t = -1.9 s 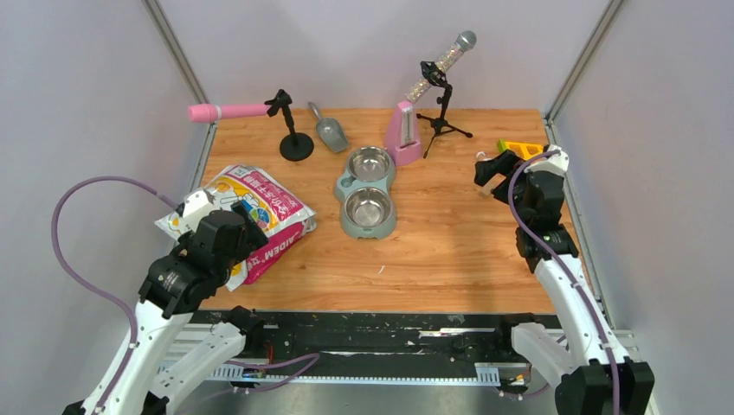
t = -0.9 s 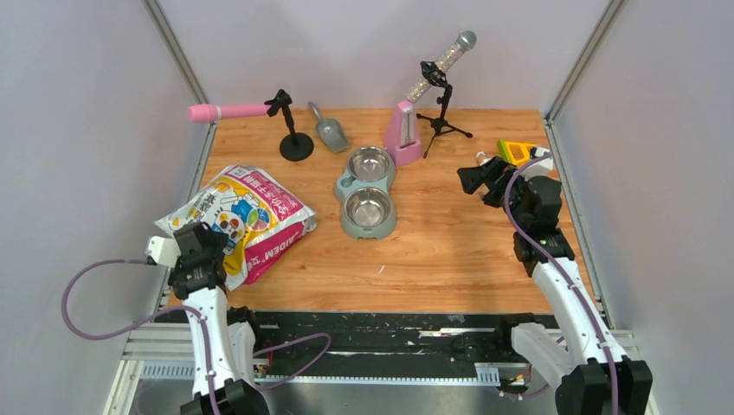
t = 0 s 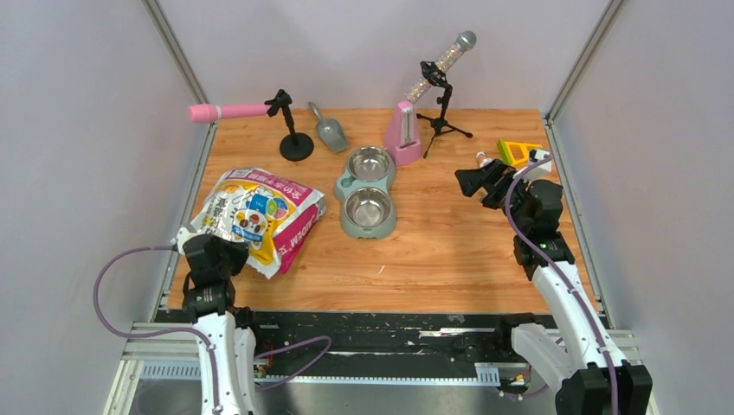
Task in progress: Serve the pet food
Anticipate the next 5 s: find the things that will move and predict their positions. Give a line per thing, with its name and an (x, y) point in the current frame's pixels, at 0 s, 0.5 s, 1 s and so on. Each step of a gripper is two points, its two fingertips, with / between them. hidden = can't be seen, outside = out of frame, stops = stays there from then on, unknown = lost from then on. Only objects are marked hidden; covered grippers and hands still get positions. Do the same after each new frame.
colourful pet food bag: (259, 219) (273, 225) (299, 235) (355, 246) (392, 253) (396, 253) (391, 242) stops
grey double pet bowl with steel dishes: (367, 193) (367, 193) (367, 193) (377, 188) (385, 184) stops
robot's left gripper: (247, 244)/(247, 244) (266, 238)/(266, 238) (293, 225)/(293, 225) (379, 231)/(379, 231) (416, 238)/(416, 238) (401, 209)/(425, 228) (331, 195)/(364, 204) (303, 220)/(338, 222) (318, 216)/(352, 220) (330, 215)/(362, 221) (338, 216)/(370, 223)
robot's right gripper: (458, 171)/(481, 179) (456, 171)/(480, 180) (457, 171)/(480, 179) (466, 167)/(491, 175) (466, 170)/(491, 178) (460, 177)/(484, 186) (420, 178)/(441, 174) (373, 207)/(397, 195) (387, 213)/(406, 204) (393, 214)/(402, 209) (395, 221)/(403, 217)

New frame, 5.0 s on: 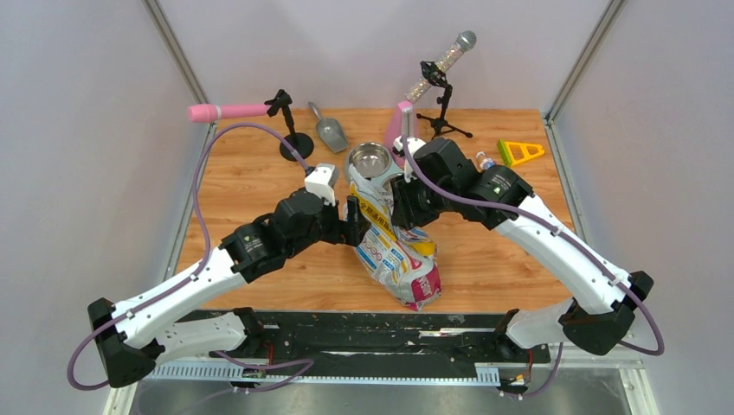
robot's left gripper: (338, 216)/(370, 223) (339, 215)/(370, 221) (342, 211)/(373, 216) (356, 208)/(385, 209) (365, 212)/(392, 211) (370, 216)/(396, 216) (385, 215)/(394, 215) (374, 226)/(374, 226) (346, 229)/(346, 229) (309, 200)/(332, 202) (298, 175)/(336, 170)
robot's right gripper: (395, 221)/(403, 217) (400, 210)/(403, 209) (394, 220)/(398, 218) (391, 224)/(391, 224) (392, 223)/(393, 223) (391, 223)/(391, 223) (392, 222)/(393, 222) (404, 206)/(404, 206) (435, 188)/(436, 188) (438, 187)/(439, 187) (412, 178)/(445, 171)

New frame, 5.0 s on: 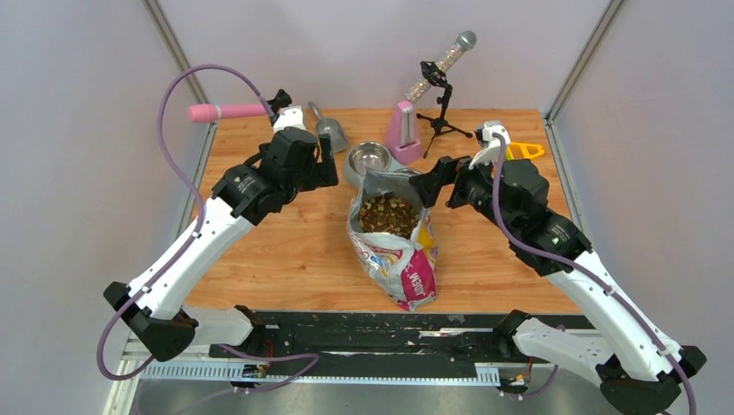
grey metal scoop: (329, 130) (329, 130) (329, 130) (329, 130) (329, 130) (329, 130) (339, 129) (348, 104) (367, 163) (366, 188) (368, 185)
robot's left gripper: (295, 175)/(333, 169) (293, 169)/(322, 152) (307, 171)/(326, 151) (315, 161)/(329, 142) (324, 150)/(332, 139) (328, 149)/(328, 149) (333, 148)/(333, 148) (325, 109)/(325, 109) (342, 156)/(342, 156) (348, 173)/(348, 173) (350, 170)/(350, 170)
robot's right gripper: (411, 178)/(445, 171) (435, 167)/(471, 167) (461, 173)/(499, 180) (464, 173)/(502, 180) (466, 172)/(504, 180) (469, 172)/(507, 180) (441, 174)/(476, 178) (406, 165)/(435, 166) (413, 186)/(433, 177) (410, 186)/(425, 179) (406, 184)/(413, 181)

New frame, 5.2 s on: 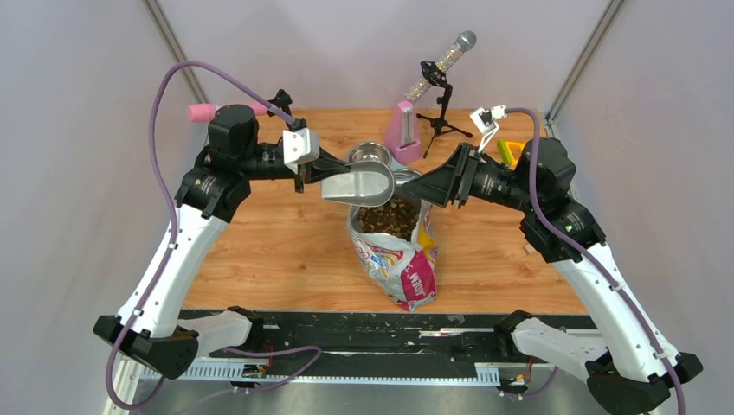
colourful pet food bag: (393, 237) (393, 237) (393, 237) (393, 237) (393, 237) (388, 235) (329, 211) (309, 206) (326, 215) (322, 212) (329, 205)
grey metal scoop: (368, 183) (368, 183) (392, 167) (452, 145) (490, 138) (490, 140) (454, 150) (415, 163) (387, 179) (369, 180) (371, 177)
robot's left gripper: (350, 169)/(350, 169) (350, 169)/(350, 169) (339, 136)/(352, 174) (335, 163)/(359, 161) (341, 203)/(367, 207) (346, 210)/(346, 210) (289, 173)/(289, 173) (300, 154)/(300, 154) (345, 161)/(345, 161) (321, 154)/(321, 154) (304, 152)/(304, 152)
robot's right gripper: (404, 185)/(410, 182) (404, 183)/(408, 182) (410, 174)/(414, 174) (484, 157)/(490, 159) (503, 160)/(509, 163) (504, 160)/(511, 163) (478, 162)/(484, 164) (439, 173)/(445, 173) (423, 185)/(427, 184) (407, 181)/(412, 181) (395, 166)/(401, 167)

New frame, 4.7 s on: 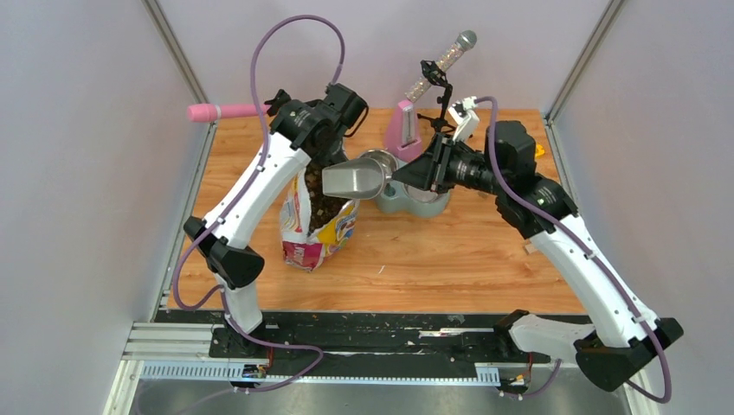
colourful pet food bag: (319, 210) (333, 203) (344, 203) (347, 207) (344, 212) (338, 219) (335, 223) (333, 226) stops
grey metal scoop: (362, 178) (375, 177) (379, 180) (378, 186) (373, 191) (366, 193) (371, 196) (374, 195) (375, 196) (378, 192) (383, 186)
robot's left gripper: (305, 153)/(305, 153) (317, 149)/(317, 149) (362, 152)/(362, 152) (372, 158)/(372, 158) (361, 162)/(361, 162) (346, 165)/(346, 165) (337, 169)/(337, 169) (331, 171)/(331, 171) (325, 174)/(325, 174) stops
robot's right gripper: (396, 173)/(400, 173) (399, 169)/(406, 170) (417, 182)/(424, 183) (397, 197)/(404, 198) (396, 202)/(400, 205) (398, 189)/(401, 193) (406, 195)/(407, 199) (409, 195)/(410, 198) (407, 196)/(408, 200) (415, 191)/(415, 195) (419, 190)/(420, 193)

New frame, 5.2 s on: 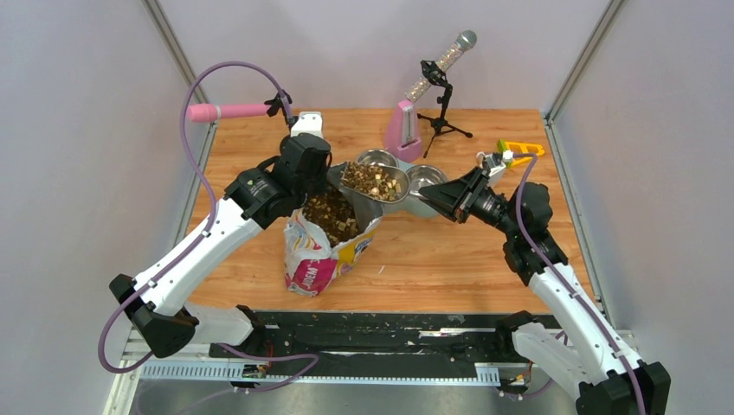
colourful pet food bag: (329, 229) (327, 228) (325, 227) (322, 227) (322, 227) (321, 227) (314, 229) (308, 231) stops
grey metal scoop: (384, 183) (388, 178) (397, 163) (410, 155) (408, 157) (405, 156) (403, 162) (399, 162) stops
robot's left gripper: (319, 173)/(319, 173) (312, 172)/(312, 172) (308, 168)/(308, 168) (306, 168)/(306, 168) (308, 169)/(308, 169) (305, 173)/(305, 173) (283, 174)/(283, 174) (273, 177)/(273, 177) (275, 177)/(275, 177) stops
robot's right gripper: (421, 189)/(421, 192) (424, 185)/(424, 188) (432, 170)/(432, 174) (442, 160)/(443, 164) (433, 156)/(435, 161) (430, 154)/(432, 158) (424, 160)/(427, 164) (421, 157)/(424, 160) (417, 154)/(421, 158) stops

